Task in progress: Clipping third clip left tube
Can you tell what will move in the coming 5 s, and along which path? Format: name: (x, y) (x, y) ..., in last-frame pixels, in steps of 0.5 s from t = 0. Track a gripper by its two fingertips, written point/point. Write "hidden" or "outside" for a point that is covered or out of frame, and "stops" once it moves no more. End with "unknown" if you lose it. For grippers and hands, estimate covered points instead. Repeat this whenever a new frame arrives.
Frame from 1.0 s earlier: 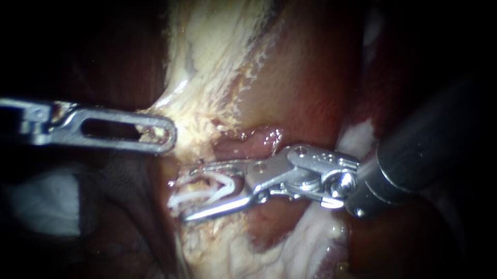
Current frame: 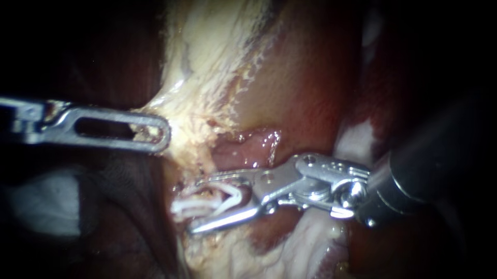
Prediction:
white polymer clip: (217, 201) (238, 212) (227, 203) (224, 191) (240, 195) (222, 205) (211, 200) (207, 208) (194, 217) (180, 212) (170, 199)
pale gallbladder: (213, 68) (207, 67) (204, 68) stops
left gripper (fenestrated forceps): (170, 137)/(166, 132) (160, 136)/(156, 130) (159, 136)/(155, 131) (158, 139)/(154, 134) stops
right gripper (clip applier): (185, 184)/(190, 231) (202, 194)/(210, 246) (194, 185)/(196, 234) (195, 172)/(195, 219) (210, 175)/(211, 227) (192, 187)/(191, 237) (186, 184)/(180, 228) (185, 190)/(176, 238) (162, 205)/(166, 250) (146, 200)/(152, 243) (137, 188)/(140, 223)

